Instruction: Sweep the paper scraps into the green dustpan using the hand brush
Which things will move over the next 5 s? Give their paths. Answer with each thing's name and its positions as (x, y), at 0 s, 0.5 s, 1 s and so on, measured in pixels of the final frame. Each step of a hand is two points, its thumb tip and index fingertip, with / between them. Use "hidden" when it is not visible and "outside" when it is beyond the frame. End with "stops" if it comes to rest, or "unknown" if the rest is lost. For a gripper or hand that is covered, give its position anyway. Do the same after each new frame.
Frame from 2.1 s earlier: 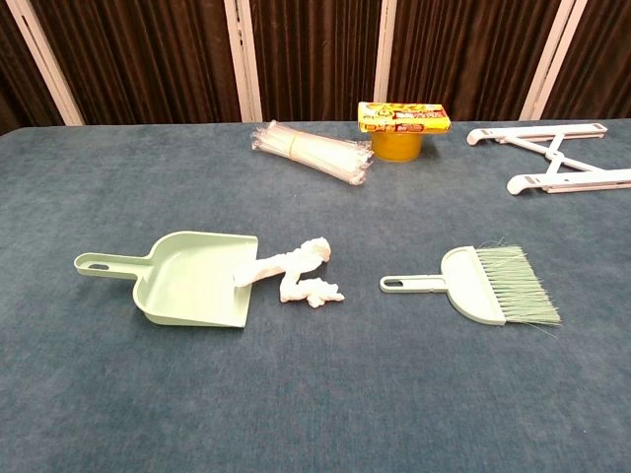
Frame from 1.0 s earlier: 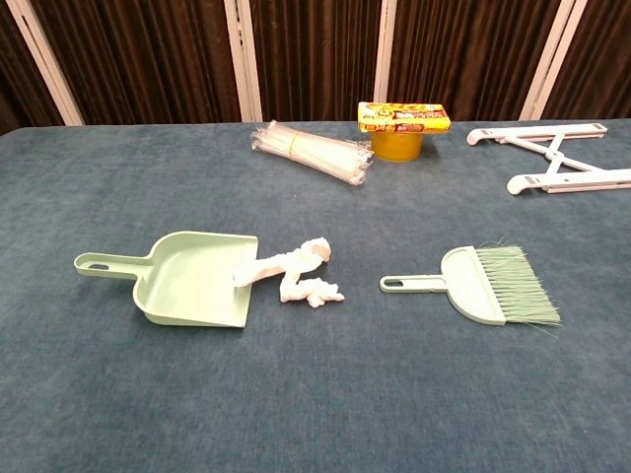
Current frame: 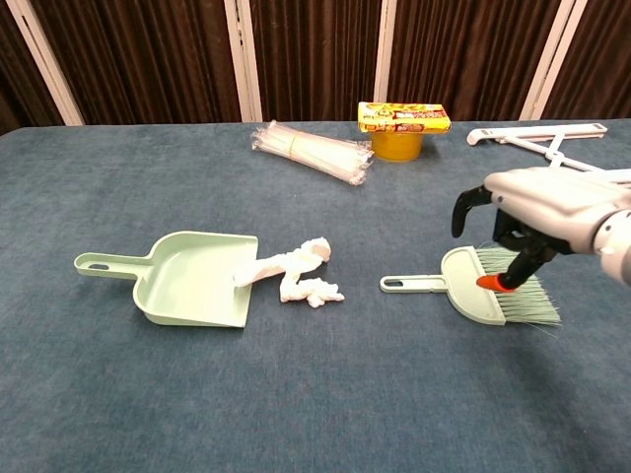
green hand brush: (483, 286) (483, 286) (483, 286) (483, 286) (484, 286) (482, 283) (464, 264) (444, 241) (443, 230) (446, 233) (452, 237)
left robot hand: outside outside outside outside outside outside outside outside (10, 236)/(64, 132) (39, 256)/(72, 198) (70, 269)/(91, 231)
right robot hand: (479, 282)/(456, 235) (459, 297)/(441, 253) (440, 297)/(428, 263) (428, 295)/(419, 266) (425, 298)/(417, 273) (424, 290)/(419, 270) (419, 253)/(413, 231) (420, 213)/(413, 196) (431, 198)/(424, 182) (437, 199)/(429, 183) (440, 202)/(433, 187)

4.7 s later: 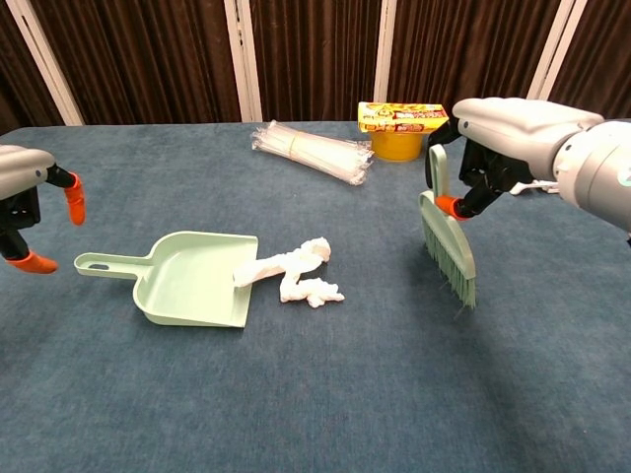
green dustpan: (185, 278) (185, 278) (191, 276) (207, 273) (232, 282) (247, 286) (250, 286) (246, 286) (254, 291) (259, 294) (259, 293)
green hand brush: (448, 236) (456, 237) (454, 238) (447, 237) (402, 249) (353, 244) (346, 205) (392, 212) (357, 243) (313, 247) (292, 214)
long twisted white paper scrap: (284, 262) (284, 262) (285, 263) (285, 263) (294, 262) (278, 266) (265, 269) (263, 268) (266, 273) (263, 278) (262, 281)
small crumpled white paper scrap: (310, 291) (310, 291) (310, 291) (310, 291) (311, 290) (307, 289) (307, 292) (309, 294) (304, 297) (295, 307) (287, 318)
left robot hand: (54, 267)/(78, 222) (81, 271)/(100, 237) (105, 273)/(118, 246) (129, 271)/(139, 246) (155, 282)/(164, 258) (172, 289)/(179, 265) (174, 287)/(182, 264) (169, 280)/(176, 257) (176, 287)/(184, 263) (181, 290)/(189, 267) (182, 289)/(190, 265)
right robot hand: (438, 201)/(431, 186) (441, 203)/(434, 188) (440, 204)/(432, 189) (436, 205)/(428, 189) (387, 214)/(380, 198) (338, 204)/(331, 187) (337, 157)/(335, 138) (388, 169)/(383, 154) (343, 202)/(338, 187) (294, 200)/(292, 187) (274, 159)/(275, 148)

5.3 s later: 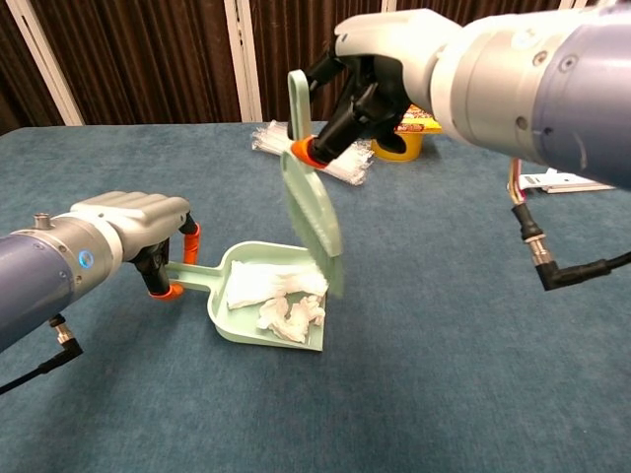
green dustpan: (258, 293) (256, 292) (262, 296) (270, 299) (272, 299) (265, 295) (262, 293) (259, 292) (251, 289) (235, 287) (227, 291)
green hand brush: (312, 197) (386, 255) (366, 280) (319, 290) (317, 292) (320, 290) (322, 289) (332, 278) (347, 262) (374, 242) (421, 219)
long twisted white paper scrap: (274, 281) (274, 280) (278, 283) (272, 283) (269, 284) (263, 283) (260, 281) (262, 278) (260, 274) (248, 270) (242, 273)
small crumpled white paper scrap: (291, 318) (289, 317) (294, 319) (278, 320) (272, 321) (265, 317) (262, 315) (260, 313) (253, 310) (239, 309) (231, 313)
left robot hand: (181, 288)/(189, 264) (178, 288)/(186, 264) (184, 292)/(192, 267) (192, 298)/(199, 273) (195, 296)/(202, 271) (188, 292)/(196, 267) (184, 288)/(192, 264) (181, 287)/(188, 263) (173, 284)/(180, 260) (157, 288)/(164, 261) (138, 282)/(154, 226)
right robot hand: (294, 147)/(292, 134) (375, 213)/(371, 198) (328, 228)/(328, 225) (277, 214)/(278, 219) (271, 206)/(271, 214) (299, 217)/(299, 223) (310, 222)/(309, 227) (316, 204)/(315, 212) (328, 186)/(326, 192) (355, 170)/(353, 176) (406, 150)/(404, 154)

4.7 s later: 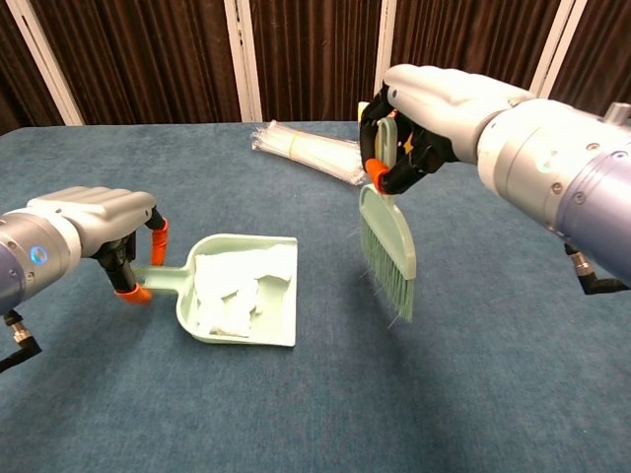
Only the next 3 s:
green hand brush: (387, 234) (444, 210) (504, 194) (568, 199) (502, 253) (475, 276) (474, 276)
left robot hand: (150, 297)/(157, 265) (130, 273)/(152, 199) (101, 250)/(133, 152) (46, 234)/(79, 128) (24, 229)/(56, 118) (6, 218)/(21, 98) outside
right robot hand: (370, 164)/(368, 169) (429, 140)/(428, 144) (498, 124)/(497, 120) (555, 141)/(552, 136) (509, 184)/(496, 116) (549, 195)/(524, 96) outside

